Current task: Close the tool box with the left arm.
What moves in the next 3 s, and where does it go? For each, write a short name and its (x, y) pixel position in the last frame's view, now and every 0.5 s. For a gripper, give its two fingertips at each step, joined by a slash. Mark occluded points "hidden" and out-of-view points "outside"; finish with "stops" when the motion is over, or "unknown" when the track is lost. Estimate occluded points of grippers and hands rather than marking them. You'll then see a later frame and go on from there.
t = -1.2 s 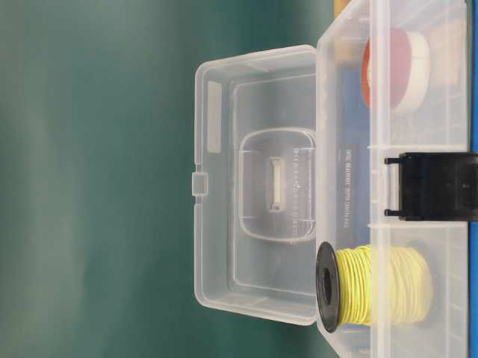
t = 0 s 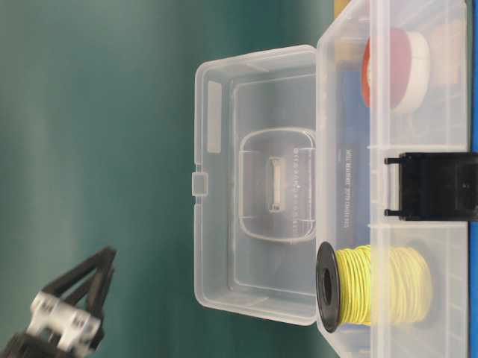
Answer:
clear plastic toolbox lid: (256, 185) (256, 185) (256, 185) (243, 185) (232, 186) (269, 184) (318, 181)
black and white robot gripper: (114, 250)/(113, 269) (161, 220)/(162, 236) (211, 208)/(217, 212) (181, 204)/(188, 209) (162, 216)/(169, 223) (148, 265)/(156, 272) (134, 320)/(142, 329)

